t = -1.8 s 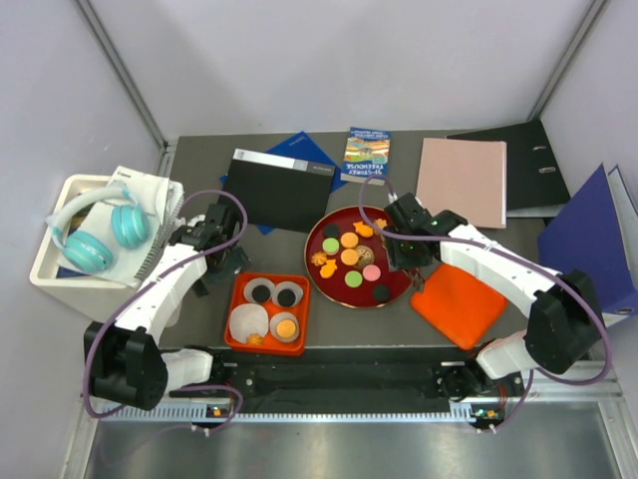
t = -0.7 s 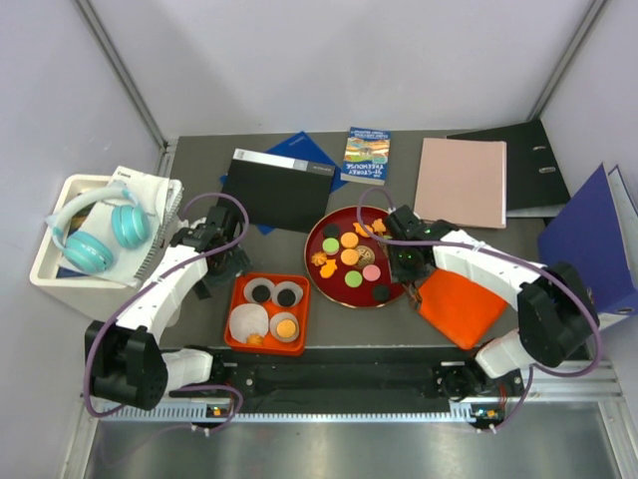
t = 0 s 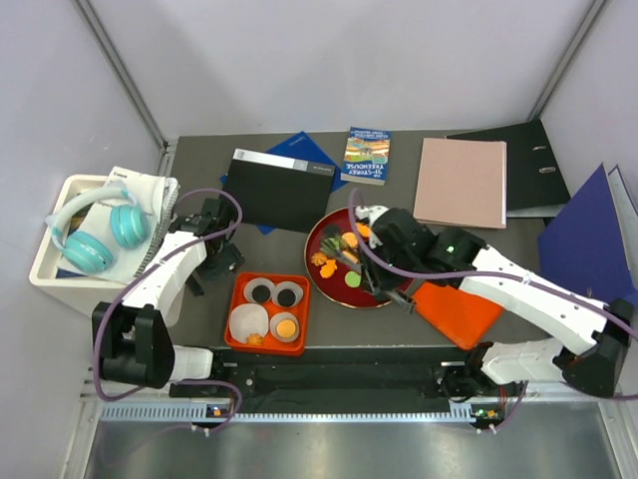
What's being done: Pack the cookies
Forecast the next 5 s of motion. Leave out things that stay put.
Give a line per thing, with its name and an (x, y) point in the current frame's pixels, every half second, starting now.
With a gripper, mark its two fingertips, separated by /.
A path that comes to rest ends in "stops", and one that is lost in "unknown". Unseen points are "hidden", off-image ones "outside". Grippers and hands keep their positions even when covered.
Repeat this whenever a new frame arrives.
metal tongs: (365, 273) (319, 302) (301, 316) (289, 317) (281, 317) (282, 317) (345, 262) (408, 221) (429, 187) (412, 165) (411, 164)
round green cookie: (332, 244) (283, 282) (262, 303) (251, 306) (245, 309) (250, 321) stops
robot's left gripper: (202, 292)/(231, 272) (198, 291)/(226, 269) (205, 291)/(234, 269) (207, 292)/(236, 270) (207, 294)/(236, 272) (207, 293)/(236, 271) (208, 293)/(236, 271) (219, 287)/(247, 265) (224, 276)/(252, 254) (223, 278)/(251, 256) (233, 273)/(264, 256)
robot's right gripper: (362, 287)/(372, 282) (322, 316)/(329, 309) (305, 331)/(312, 323) (294, 333)/(301, 325) (286, 331)/(294, 322) (286, 333)/(297, 320) (321, 301)/(336, 288) (411, 225)/(428, 228) (425, 170)/(449, 181) (438, 185)/(465, 199) (414, 246)/(440, 257)

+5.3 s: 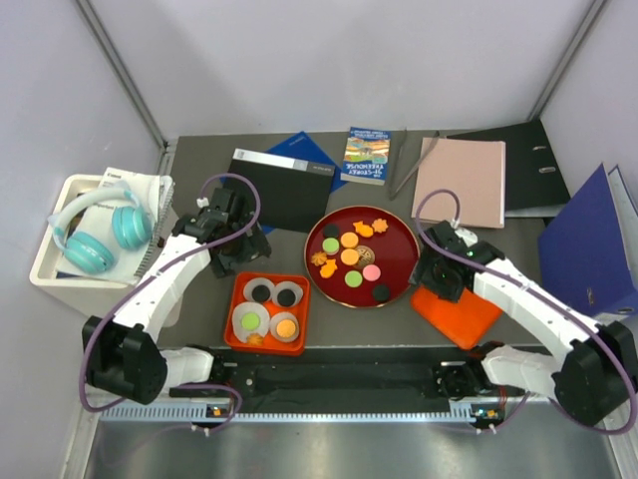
orange square lid: (459, 302) (459, 302) (459, 302) (458, 302) (461, 301) (470, 294) (470, 264) (435, 231) (409, 216) (400, 217) (394, 220)
robot's left gripper: (235, 271)/(267, 256) (229, 274)/(261, 258) (221, 275)/(253, 258) (221, 277)/(252, 260) (221, 280)/(252, 262) (222, 280)/(253, 262) (235, 259)/(265, 240) (298, 225)/(330, 219) (344, 246)/(379, 259) (357, 237)/(393, 249) (366, 237)/(394, 245)
robot's right gripper: (416, 284)/(438, 295) (425, 288)/(444, 300) (433, 284)/(451, 296) (431, 268)/(448, 279) (431, 271)/(439, 276) (444, 274)/(444, 274) (451, 226)/(451, 226) (413, 187)/(413, 187) (387, 179)/(387, 179) (382, 184)/(382, 184) (372, 195)/(372, 195)

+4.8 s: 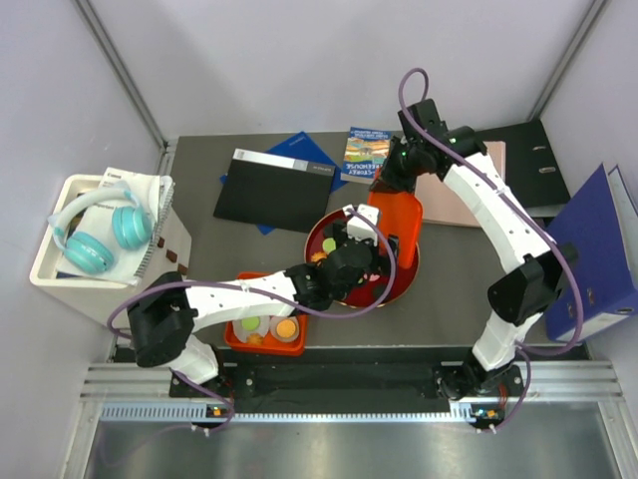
orange square lid: (395, 219) (393, 223) (393, 249) (387, 243) (368, 172) (334, 186) (332, 197) (336, 202) (339, 204) (348, 181) (357, 158)
robot's left gripper: (363, 237)/(398, 248) (373, 237)/(385, 240) (374, 233)/(376, 233) (370, 227)/(373, 228) (359, 167)/(362, 169) (361, 200)/(361, 202) (372, 214)/(373, 215) (376, 218)/(376, 219) (376, 218)/(376, 220) (341, 214)/(346, 233) (292, 220)/(316, 235)
robot's right gripper: (372, 190)/(372, 190) (374, 198)/(374, 198) (364, 180)/(386, 192) (394, 176)/(417, 188) (429, 189)/(452, 205) (406, 177)/(428, 195) (387, 182)/(406, 199) (368, 178)/(382, 192) (365, 186)/(367, 187) (369, 166)/(370, 167) (379, 146)/(380, 147)

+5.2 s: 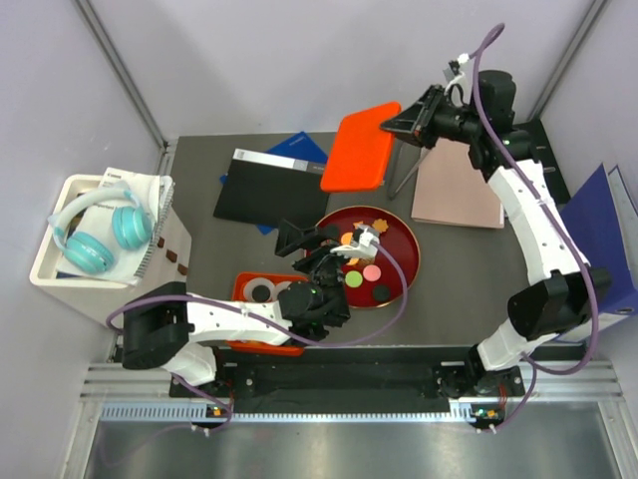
orange square lid: (361, 147) (389, 122) (404, 94) (421, 48) (425, 33) (426, 32) (424, 64) (423, 95) (408, 148) (385, 205) (372, 203)
robot's left gripper: (284, 220)/(313, 233) (280, 218)/(315, 225) (279, 157)/(308, 159) (274, 168)/(296, 174) (277, 153)/(298, 158) (262, 130)/(291, 129) (300, 121)/(341, 128) (322, 211)/(347, 203) (321, 193)/(331, 177) (316, 191)/(320, 172) (330, 192)/(329, 176)
robot's right gripper: (381, 126)/(382, 128) (420, 97)/(421, 99) (425, 82)/(426, 84) (442, 37)/(443, 39) (454, 19)/(453, 21) (456, 22)/(456, 24) (458, 26)/(458, 28) (452, 58)/(453, 59) (425, 160)/(426, 161) (414, 199)/(414, 200) (404, 196)/(403, 197)

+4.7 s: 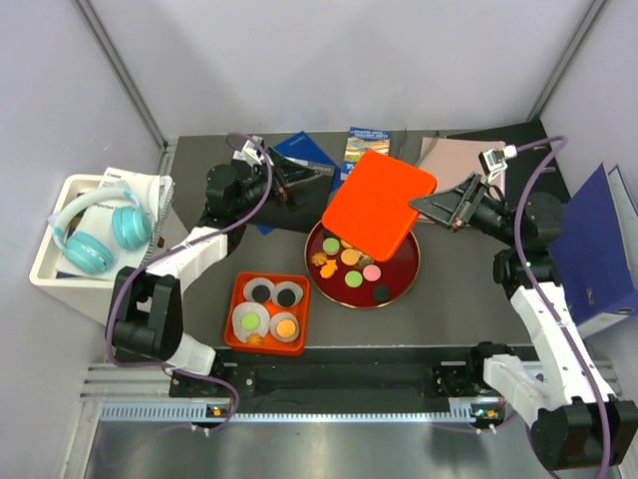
orange square lid: (379, 206) (367, 201) (359, 198) (361, 202) (352, 187) (354, 192) (354, 193) (354, 197) (356, 212) (349, 248) (323, 275)
robot's left gripper: (320, 191)/(321, 172) (338, 198)/(336, 182) (338, 184)/(338, 183) (340, 187)/(340, 186) (332, 176)/(333, 174) (333, 183)/(334, 182) (336, 186)/(337, 185) (331, 191)/(334, 188) (284, 194)/(306, 181) (250, 210)/(273, 197) (239, 230)/(256, 221)
robot's right gripper: (409, 200)/(409, 201) (401, 193)/(401, 194) (396, 195)/(396, 195) (395, 200)/(402, 207) (396, 218)/(405, 230) (391, 202)/(395, 216) (380, 198)/(380, 203) (379, 199)/(379, 201) (380, 205)/(380, 206) (371, 239)/(371, 241) (341, 266)/(341, 267)

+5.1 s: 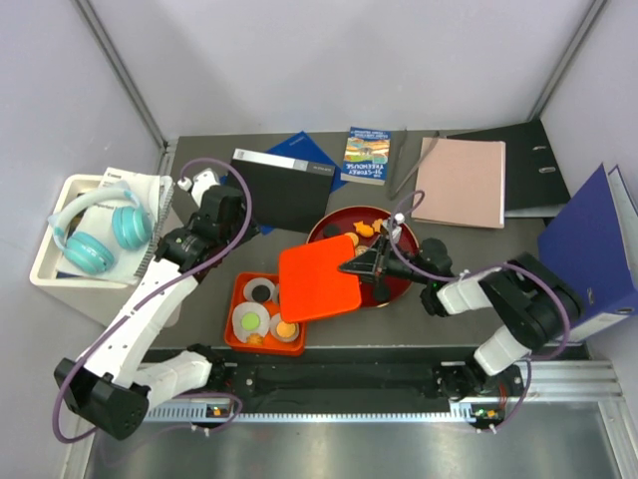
orange square lid: (319, 278) (307, 292) (298, 306) (289, 305) (285, 304) (287, 303) (285, 306) (287, 309) (278, 313) (276, 314) (269, 313)
robot's left gripper: (240, 230)/(254, 222) (237, 251)/(238, 250) (234, 268)/(234, 268) (232, 286)/(232, 286) (232, 286)/(232, 286) (232, 286)/(232, 286) (231, 288)/(231, 288) (233, 287)/(233, 287) (229, 285)/(229, 285) (220, 288)/(220, 288) (223, 293)/(223, 293)
robot's right gripper: (338, 267)/(338, 268) (325, 282)/(325, 283) (317, 295)/(318, 297) (310, 297)/(310, 298) (304, 297)/(307, 303) (306, 300)/(309, 304) (308, 311)/(317, 315) (312, 314)/(323, 315) (303, 318)/(314, 318) (301, 314)/(312, 315) (294, 312)/(302, 313)

